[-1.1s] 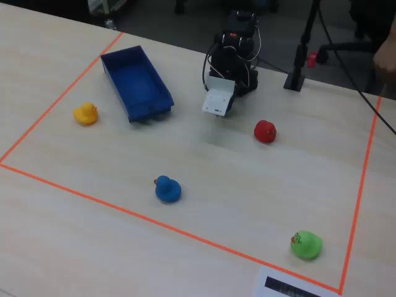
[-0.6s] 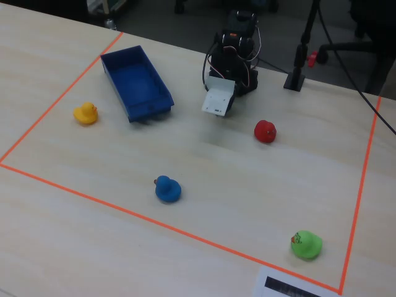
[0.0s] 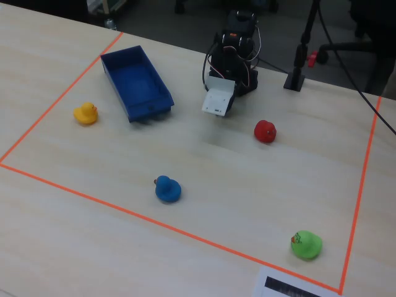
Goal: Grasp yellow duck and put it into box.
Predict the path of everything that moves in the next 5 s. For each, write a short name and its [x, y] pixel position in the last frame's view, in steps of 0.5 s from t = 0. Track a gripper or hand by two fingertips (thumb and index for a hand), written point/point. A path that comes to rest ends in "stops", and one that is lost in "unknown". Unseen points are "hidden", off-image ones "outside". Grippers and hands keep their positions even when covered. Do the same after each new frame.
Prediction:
yellow rubber duck: [86, 114] [86, 114] [86, 114] [86, 114] [86, 114] [86, 114] [86, 114] [86, 114] [86, 114] [86, 104] [86, 76]
human hand on the right: outside outside outside outside outside outside [384, 137]/[393, 143] [375, 144]/[384, 151] [375, 153]/[384, 161] [376, 155]/[384, 163] outside
gripper: [218, 117]/[219, 117] [218, 117]/[219, 117] [218, 116]/[218, 116] [210, 113]/[210, 113] [128, 70]/[130, 71] [67, 68]/[61, 76] [72, 96]/[66, 109] [77, 100]/[71, 114] [86, 109]/[84, 124] [83, 111]/[83, 114] [75, 87]/[74, 88]

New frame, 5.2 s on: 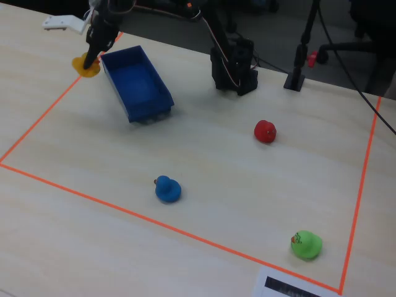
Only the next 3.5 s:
yellow rubber duck: [86, 66] [128, 50] [125, 54] [137, 74] [140, 79] stops
human hand on the left: outside outside outside outside outside [35, 14]/[27, 16] [36, 14]/[31, 22] [37, 15]/[35, 29]
gripper: [89, 64]/[88, 66] [130, 50]/[129, 52] [130, 53]/[127, 57] [126, 53]/[120, 62] [120, 65]/[120, 65] [213, 117]/[213, 117] [218, 117]/[218, 117] [217, 117]/[221, 118]

